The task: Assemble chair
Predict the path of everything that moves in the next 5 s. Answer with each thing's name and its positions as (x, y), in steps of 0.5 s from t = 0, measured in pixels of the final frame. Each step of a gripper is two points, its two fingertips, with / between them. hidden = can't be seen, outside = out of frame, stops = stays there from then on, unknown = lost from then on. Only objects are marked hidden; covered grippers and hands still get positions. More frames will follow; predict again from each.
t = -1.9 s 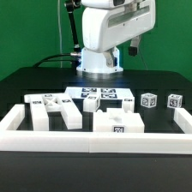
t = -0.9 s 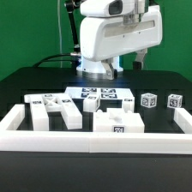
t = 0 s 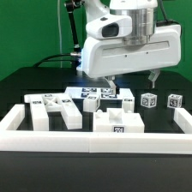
white chair seat: (118, 121) (118, 121) (118, 121) (118, 121) (118, 121) (118, 121) (119, 122) (121, 122) (129, 123) (140, 124) (152, 124)
gripper: (118, 93)/(146, 88) (121, 95)/(150, 92) (121, 105)/(151, 102) (122, 110)/(153, 107) (124, 119)/(154, 116) (124, 125)/(152, 121) (136, 123)/(141, 123) (138, 123)/(139, 123) (151, 123)/(152, 123) (168, 124)/(169, 124) (173, 127)/(175, 127)

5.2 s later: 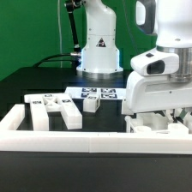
gripper: (175, 127)/(177, 126) (175, 128)/(178, 127) (152, 123)/(180, 120) (146, 102)/(176, 99) (122, 98)/(150, 96) (118, 98)/(147, 97) (117, 99)/(145, 98) (119, 97)/(147, 95) (120, 98)/(147, 96) (117, 99)/(144, 99) (114, 101)/(141, 101)

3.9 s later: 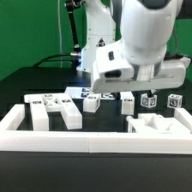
white chair leg: (128, 105) (128, 105) (128, 105) (128, 105) (128, 105) (127, 105) (130, 102) (133, 97) (137, 95) (141, 95) (147, 92)
gripper: (120, 98)/(147, 95) (119, 100)/(146, 98) (114, 101)/(141, 101) (113, 103)/(140, 103) (114, 107)/(139, 107) (121, 108)/(133, 108) (123, 105)/(135, 105) (128, 93)/(141, 92) (131, 93)/(144, 93) (136, 83)/(151, 83) (140, 82)/(154, 82)

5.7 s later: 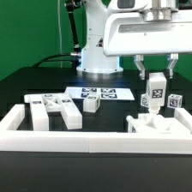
white chair leg: (156, 92) (170, 90) (174, 93) (179, 98) (180, 102) (181, 105) (181, 109) stops
gripper: (149, 79)/(164, 78) (162, 75)/(177, 74) (166, 76)/(182, 75) (172, 81)/(187, 81) (174, 84)/(188, 84) (175, 88)/(190, 87) (175, 92)/(189, 92) (174, 94)/(188, 94) (169, 94)/outside (165, 94)/outside (165, 93)/outside

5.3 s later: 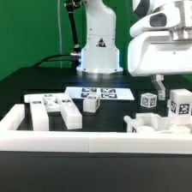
white chair seat: (157, 125) (157, 125) (157, 125) (157, 125) (159, 125) (164, 124) stops
gripper: (167, 98)/outside (166, 101)/outside (167, 100)/outside (175, 99)/(189, 98) (176, 99)/(190, 99) (179, 98)/outside (181, 97)/outside (185, 97)/outside (177, 97)/outside (172, 99)/outside (172, 101)/outside

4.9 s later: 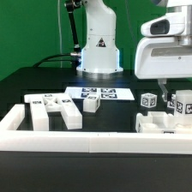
gripper: (172, 100)/outside (174, 101)/outside (181, 100)/outside (180, 100)/outside (179, 100)/outside (180, 99)/outside (180, 99)/outside (173, 98)/outside (174, 100)/outside (174, 101)/outside (177, 101)/outside

